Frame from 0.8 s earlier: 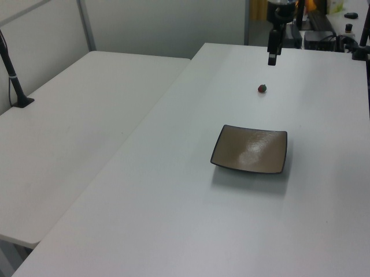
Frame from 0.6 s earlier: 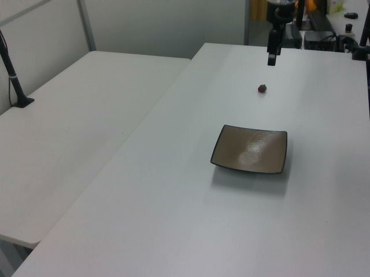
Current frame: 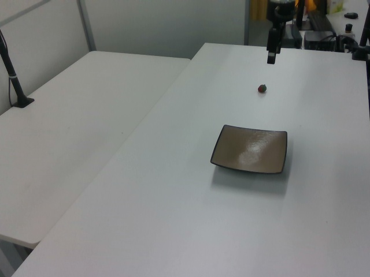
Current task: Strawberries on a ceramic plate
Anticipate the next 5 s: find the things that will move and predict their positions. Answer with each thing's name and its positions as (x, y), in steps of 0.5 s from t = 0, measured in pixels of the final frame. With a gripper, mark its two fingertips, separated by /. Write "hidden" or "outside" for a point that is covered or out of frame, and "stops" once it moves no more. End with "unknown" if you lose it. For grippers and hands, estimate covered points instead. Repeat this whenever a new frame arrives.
red strawberry: (262, 89) (262, 89) (262, 89) (262, 89) (262, 89) (262, 89) (262, 89) (262, 89) (262, 89) (261, 88) (265, 71)
gripper: (276, 54)/(271, 64) (276, 50)/(270, 60) (275, 52)/(270, 62) (274, 49)/(278, 59) (271, 48)/(275, 59) (267, 55)/(268, 66) (263, 67)/(264, 79) (264, 75)/(265, 88) (263, 80)/(264, 93) (263, 86)/(264, 90) (265, 76)/(266, 80)

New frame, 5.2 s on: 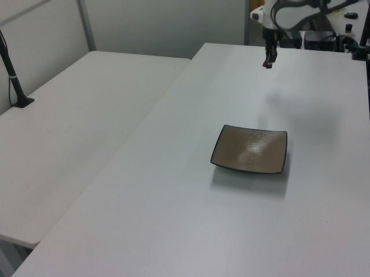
red strawberry: (267, 64) (274, 49) (271, 50) (264, 73) (260, 113) (249, 145) (245, 155) stops
gripper: (268, 64)/(269, 68) (276, 48)/(277, 52) (274, 49)/(275, 52) (266, 72)/(267, 76) (265, 113)/(264, 118) (253, 148)/(251, 153) (248, 150)/(245, 158) (241, 122)/(234, 136) (259, 69)/(249, 81) (279, 42)/(267, 52) (283, 35)/(277, 45)

